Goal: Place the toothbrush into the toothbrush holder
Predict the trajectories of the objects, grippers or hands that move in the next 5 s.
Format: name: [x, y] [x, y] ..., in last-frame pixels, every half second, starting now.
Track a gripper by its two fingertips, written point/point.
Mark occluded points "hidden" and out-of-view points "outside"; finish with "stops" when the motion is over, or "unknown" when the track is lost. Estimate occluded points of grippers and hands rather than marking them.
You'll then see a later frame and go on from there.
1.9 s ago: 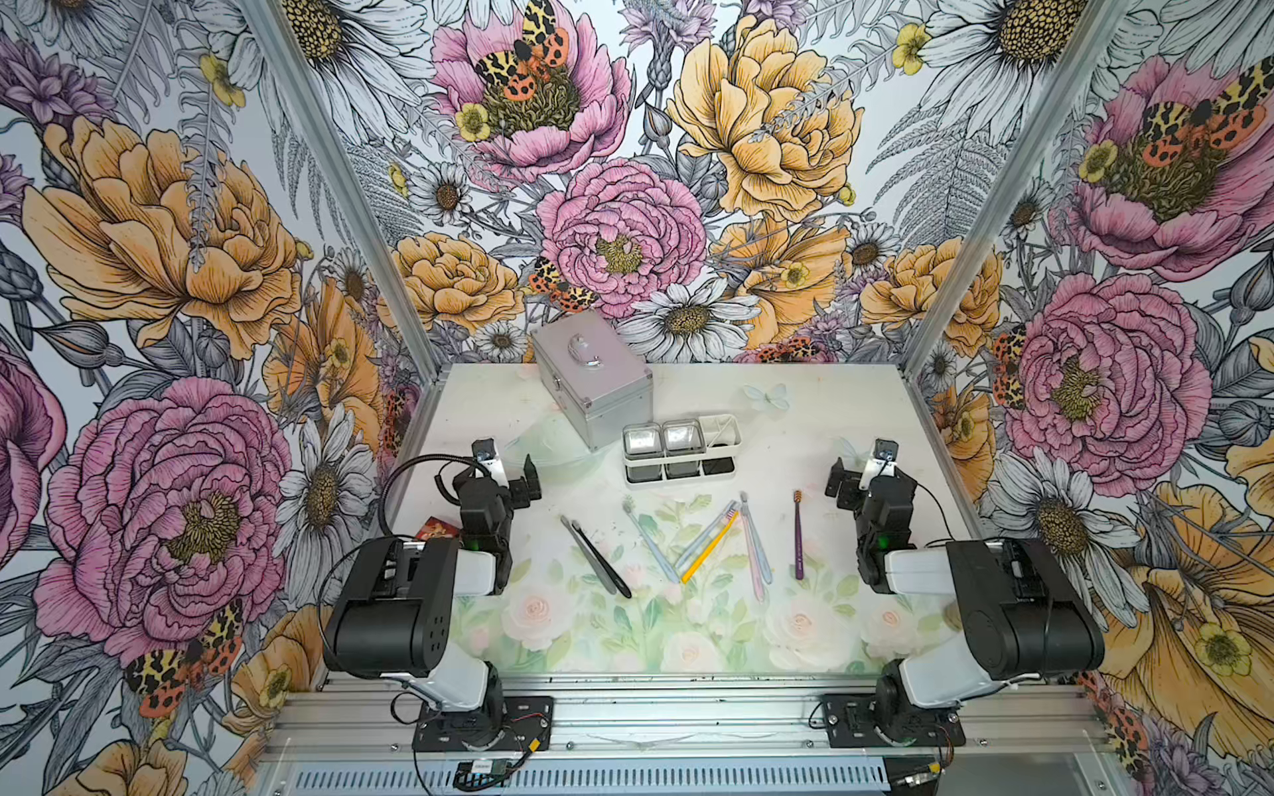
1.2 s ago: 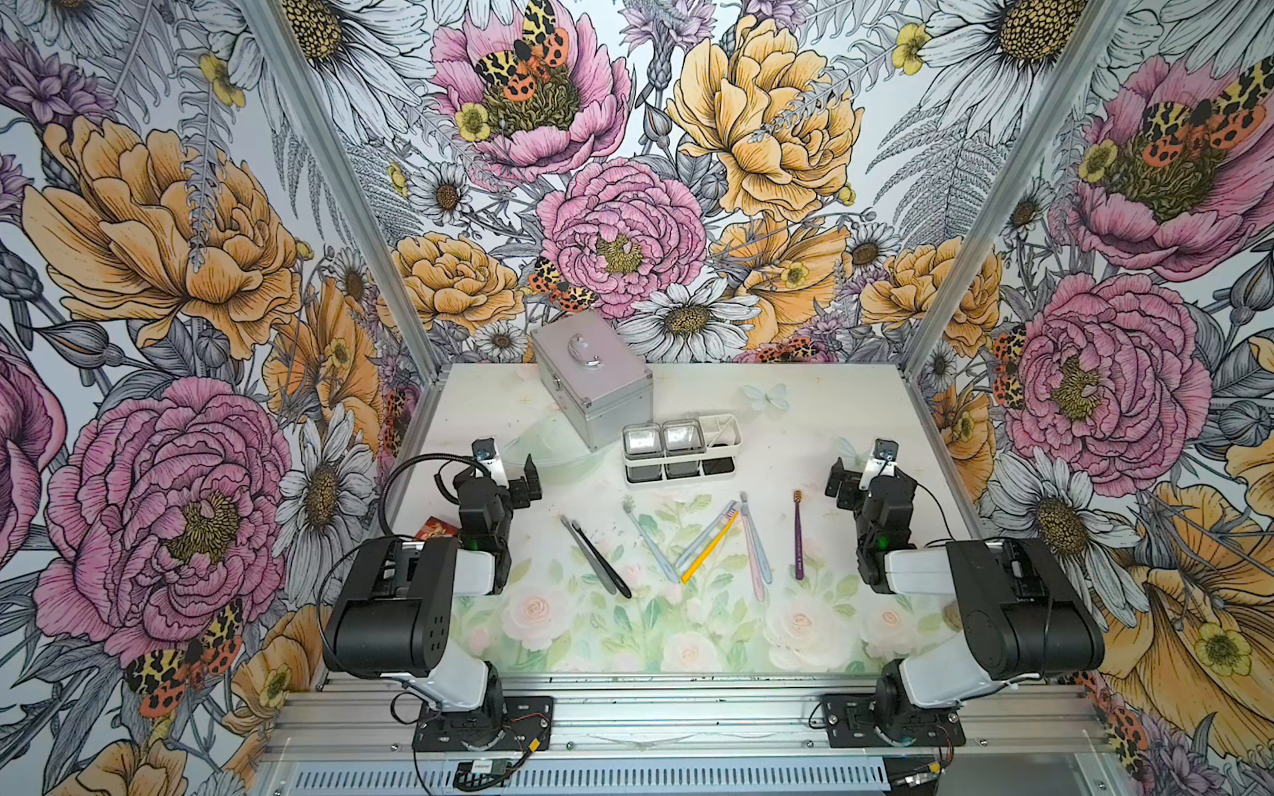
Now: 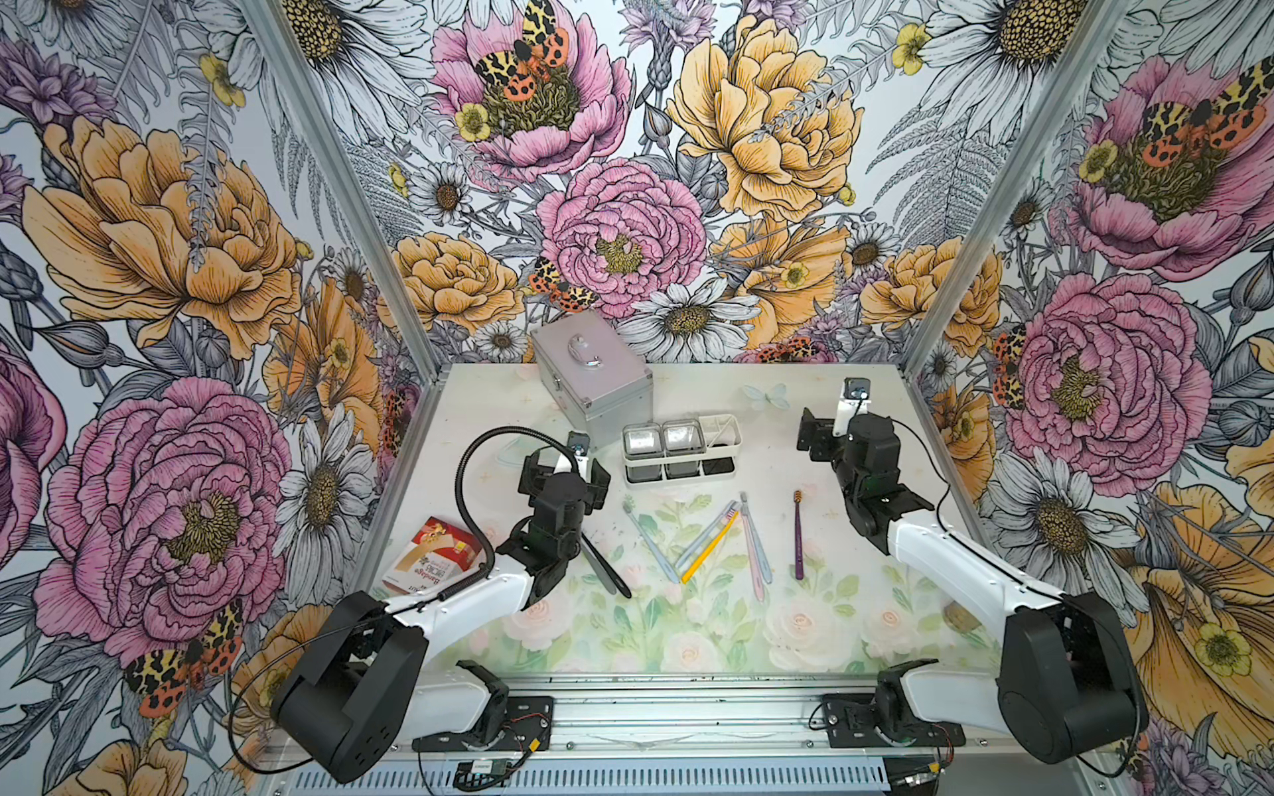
black toothbrush: [601, 559] [601, 559] [601, 559] [603, 561] [610, 559] [619, 555] [631, 545] [643, 535] [665, 525] [690, 514] [706, 504]
robot's left gripper: [540, 452]/[592, 462] [539, 489]/[589, 482] [572, 535]/[612, 527] [590, 548]/[623, 539] [605, 536]/[617, 533] [612, 530]/[612, 530] [627, 531]/[628, 531] [652, 498]/[653, 498] [694, 493]/[694, 493] [723, 478]/[724, 479] [735, 472]/[736, 473]
robot's right gripper: [807, 411]/[859, 412] [774, 458]/[821, 458] [784, 467]/[831, 468] [792, 476]/[840, 477] [802, 479]/[854, 481] [804, 483]/[856, 485] [791, 489]/[840, 488] [766, 493]/[808, 487] [747, 477]/[780, 472] [742, 462]/[772, 458] [735, 444]/[755, 442]

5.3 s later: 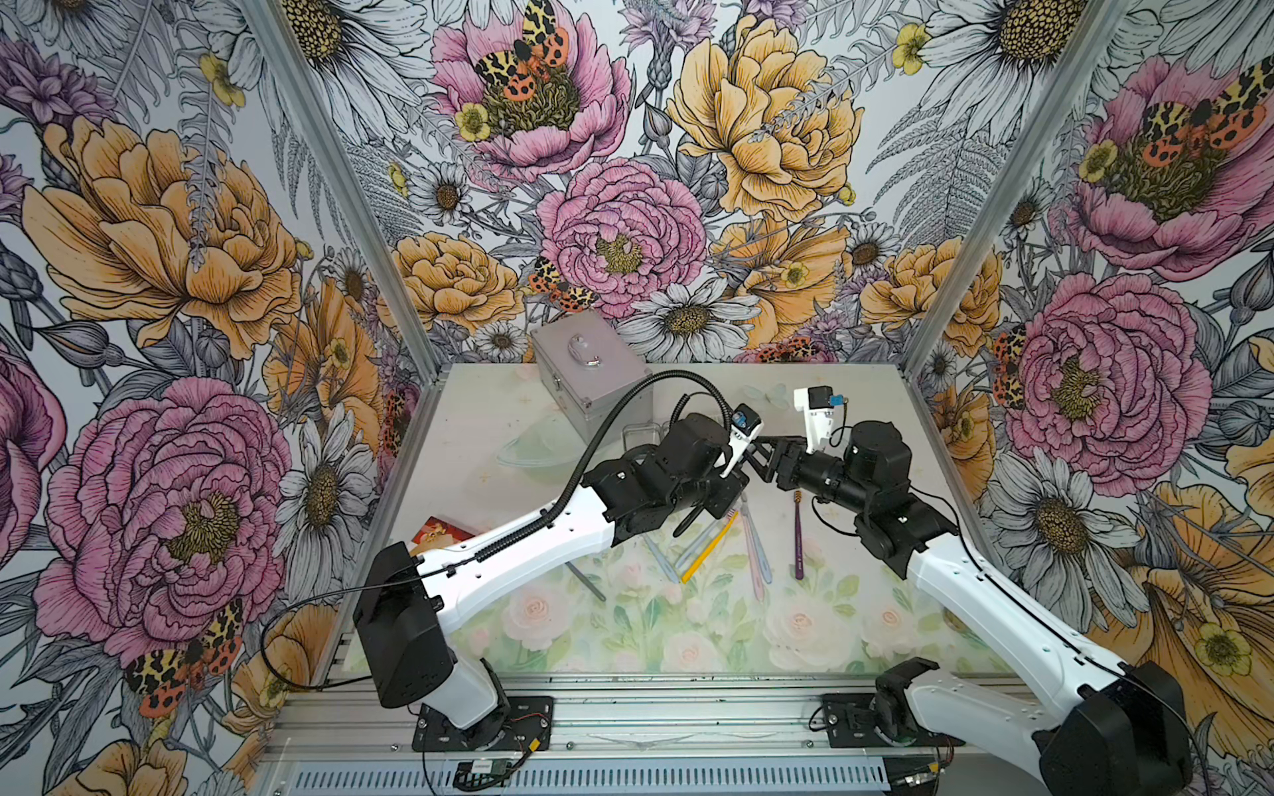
black toothbrush: [709, 499] [723, 496] [725, 490] [736, 426] [727, 395] [717, 398] [713, 408] stops
robot's left gripper: [737, 467]/[738, 468] [742, 467]/[743, 468] [728, 457]/[743, 470] [687, 449]/[723, 471] [632, 435]/[672, 448] [624, 441]/[665, 452] [627, 438]/[668, 448] [629, 439]/[670, 450] [629, 440]/[671, 452] [606, 445]/[651, 447] [589, 502]/[627, 485]
robot's right gripper: [737, 441]/[753, 441] [739, 439]/[739, 439] [741, 434]/[742, 434] [753, 376]/[755, 376] [732, 344]/[735, 344] [723, 354]/[725, 354] [710, 380]/[712, 380] [699, 384]/[702, 384] [701, 383]/[705, 383] [701, 383]/[731, 378] [734, 386]/[766, 386]

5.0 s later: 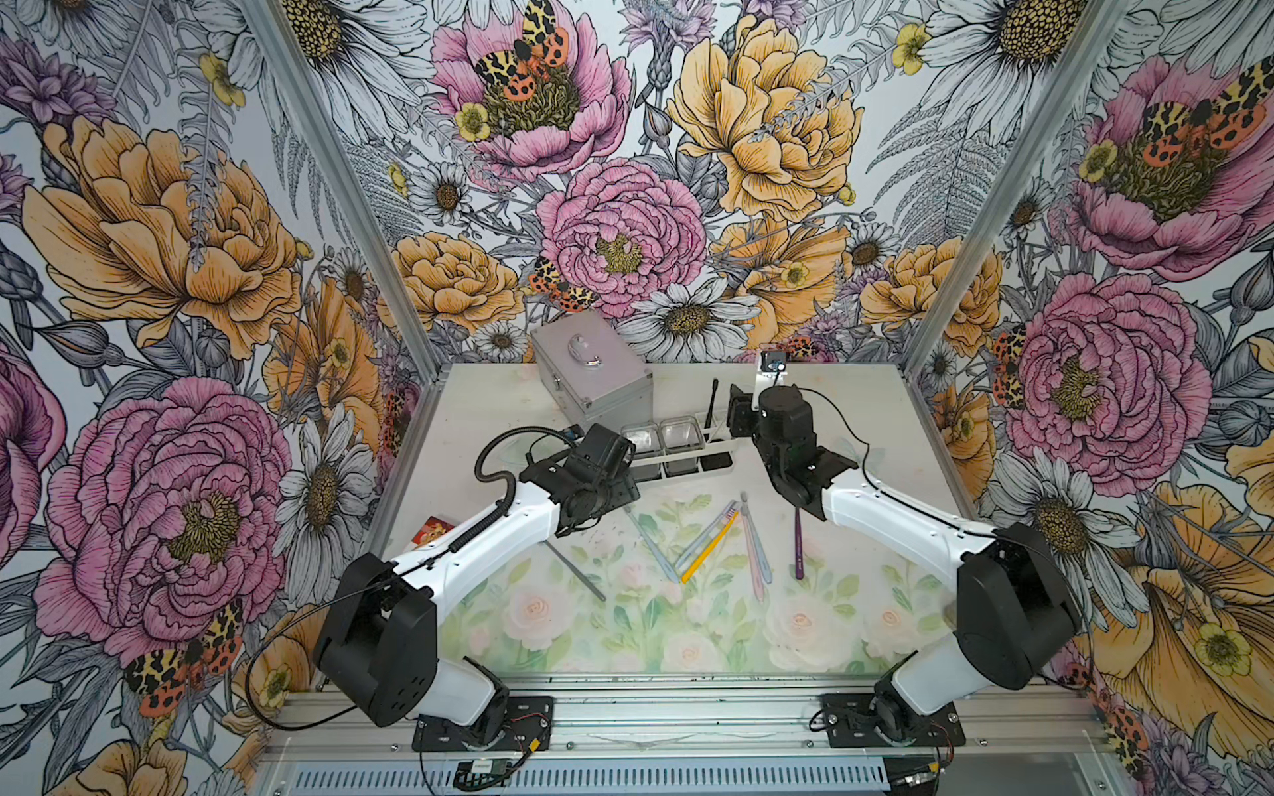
gray toothbrush: [569, 565] [569, 565] [569, 565] [569, 565] [570, 564] [574, 562] [578, 561] [585, 561] [596, 559] [603, 555] [614, 552]
robot's left gripper: [589, 502]/[627, 485] [554, 545]/[589, 519] [540, 558]/[571, 534] [541, 563]/[569, 541] [551, 550]/[570, 535] [559, 539]/[571, 531] [562, 536]/[572, 531] [571, 533]/[580, 529] [587, 528]/[591, 526] [588, 529]/[589, 528] [610, 528]/[612, 527]
robot's right gripper: [734, 386]/[766, 386] [762, 416]/[792, 418] [763, 439]/[788, 441] [775, 444]/[801, 447] [779, 445]/[805, 449] [783, 452]/[808, 456] [786, 453]/[811, 457] [790, 453]/[815, 456] [793, 456]/[818, 460] stops

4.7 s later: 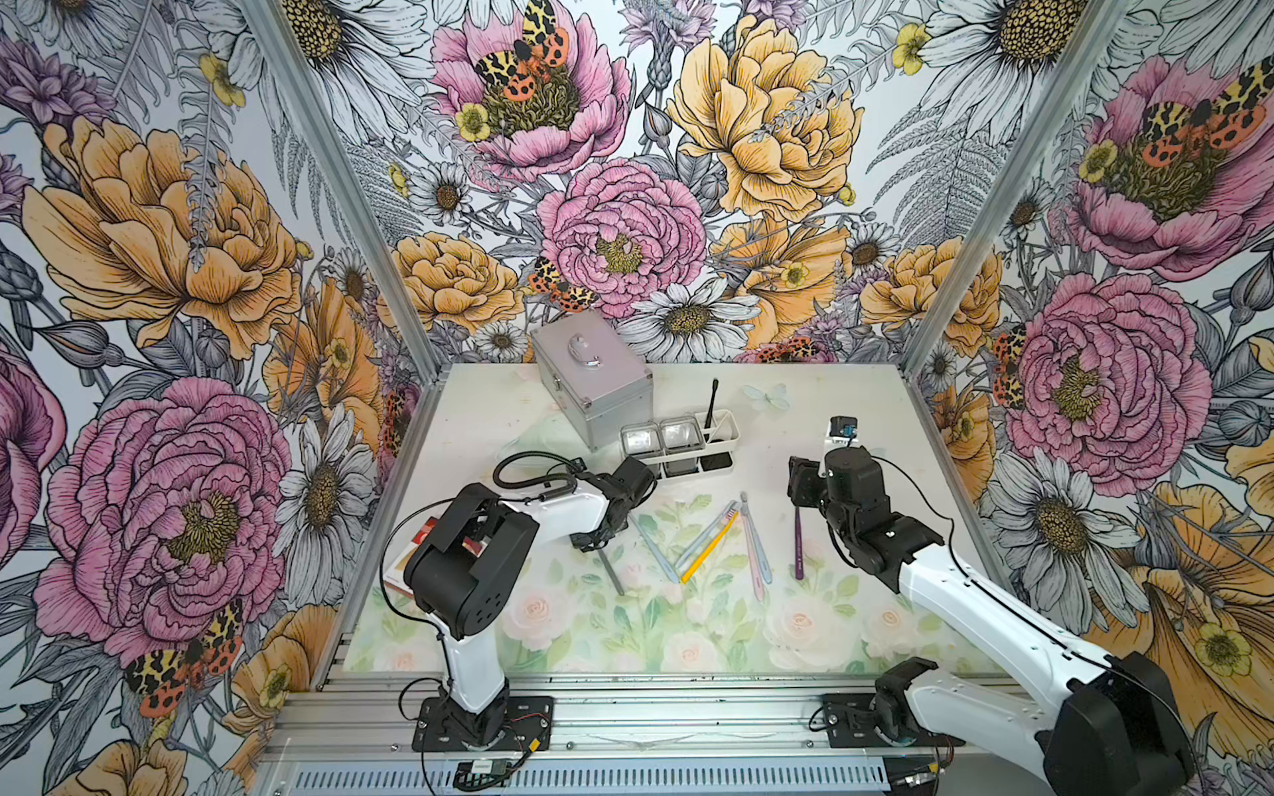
gray toothbrush: [603, 555] [621, 549] [630, 526] [637, 504] [645, 498] [653, 493] [652, 484] [652, 477] stops
robot's left gripper: [589, 527]/[590, 527] [611, 515]/[612, 515] [622, 485]/[623, 485] [638, 446]/[639, 446] [657, 440]/[658, 440] [661, 435]/[662, 435] [648, 429]/[649, 429] [641, 432]/[657, 431] [638, 432]/[661, 430] [654, 439]/[660, 439] [662, 437]/[663, 437]
robot's right gripper: [792, 460]/[823, 463] [780, 464]/[808, 465] [725, 486]/[746, 480] [698, 472]/[713, 465] [659, 476]/[670, 464] [652, 469]/[662, 461] [645, 455]/[646, 455] [645, 451]/[646, 450] [647, 456]/[649, 455] [649, 457]/[650, 456] [655, 457]/[659, 454]

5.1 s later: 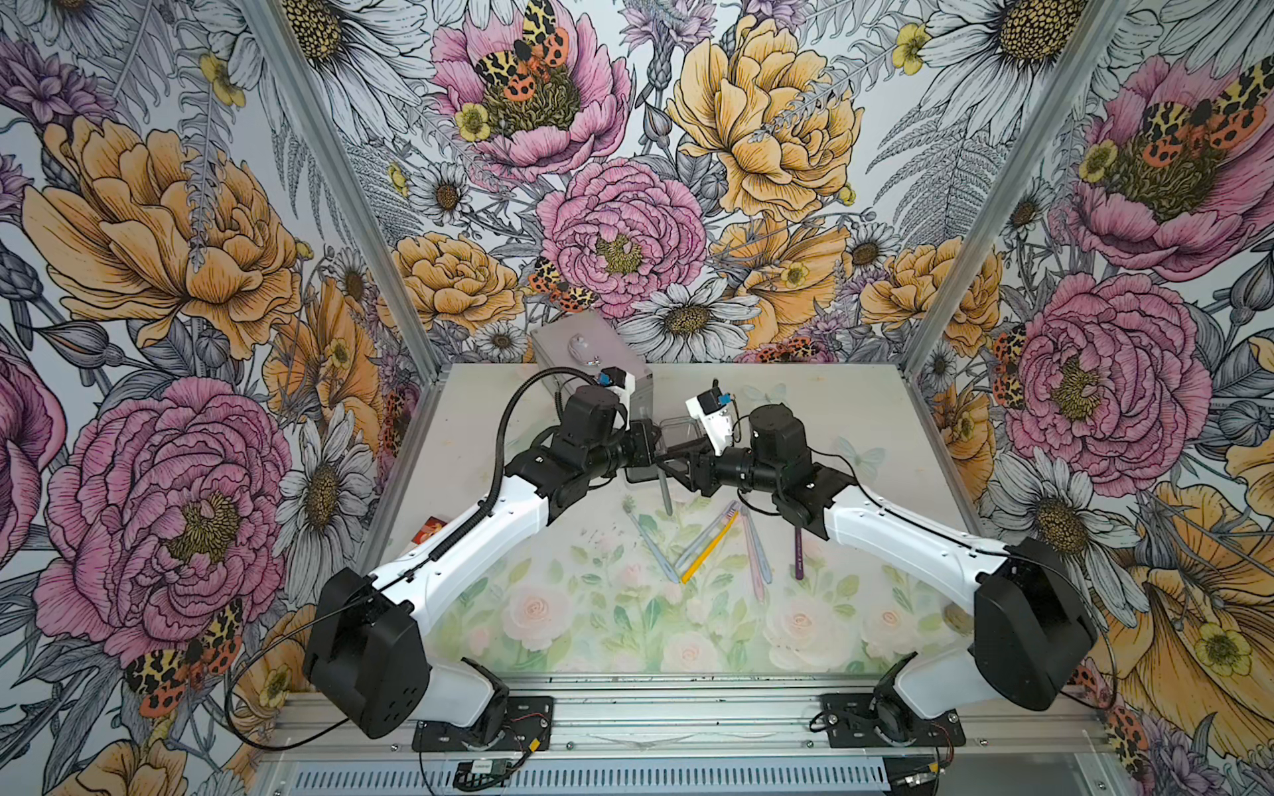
gray toothbrush: [661, 474] [682, 430] [697, 414] [707, 418] hidden hidden hidden hidden hidden [715, 418] [715, 418]
robot's left gripper: [658, 433]/[659, 433] [682, 384]/[684, 384] [718, 357]/[719, 358] [721, 364]/[723, 364] [718, 364]/[719, 365] [724, 380]/[725, 381] [716, 389]/[720, 390] [701, 385]/[726, 393] [691, 366]/[730, 376] [654, 424]/[696, 430] [625, 493]/[667, 493]
robot's right gripper: [657, 460]/[668, 452] [726, 448]/[749, 440] [769, 461]/[796, 457] [783, 462]/[810, 460] [785, 467]/[811, 466] [786, 467]/[813, 466] [787, 467]/[814, 466] [788, 470]/[814, 469] [786, 479]/[810, 483] [792, 500]/[814, 506] [742, 517]/[764, 515]

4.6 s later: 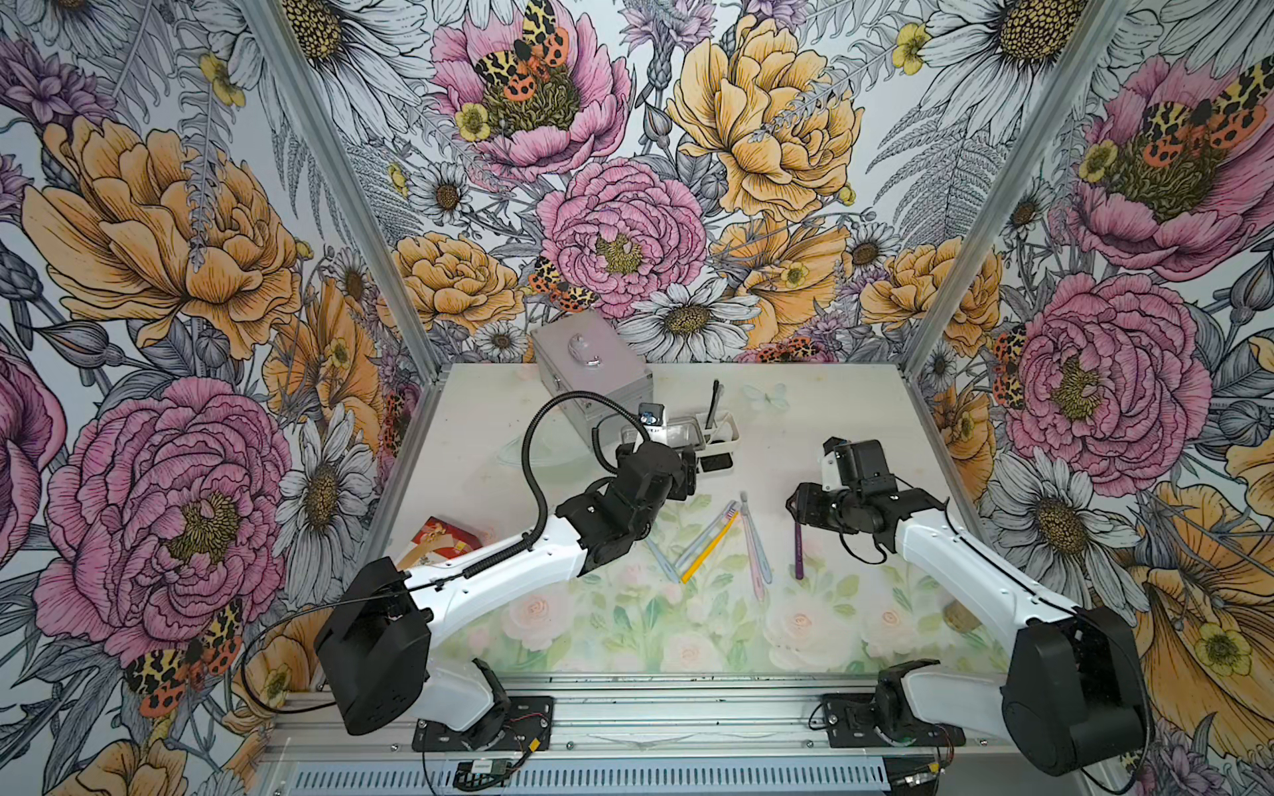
pale blue-green toothbrush: [651, 541] [651, 541] [651, 541] [651, 541] [651, 541] [651, 541] [650, 538] [650, 527] [653, 521] stops
robot's left gripper: [648, 444]/[690, 448] [604, 503]/[647, 499] [540, 537]/[578, 517] [527, 541]/[563, 520] [531, 539]/[568, 519] [539, 542]/[575, 522] [554, 529]/[590, 509] [580, 511]/[617, 495] [605, 499]/[639, 484] [627, 481]/[640, 475] [635, 470]/[637, 469]
robot's right gripper: [787, 504]/[810, 509] [715, 521]/[737, 515] [658, 544]/[675, 535] [647, 561]/[661, 552] [655, 558]/[660, 555] [656, 555]/[661, 553] [659, 553]/[664, 550] [655, 539]/[659, 536] [655, 528]/[660, 525] stops

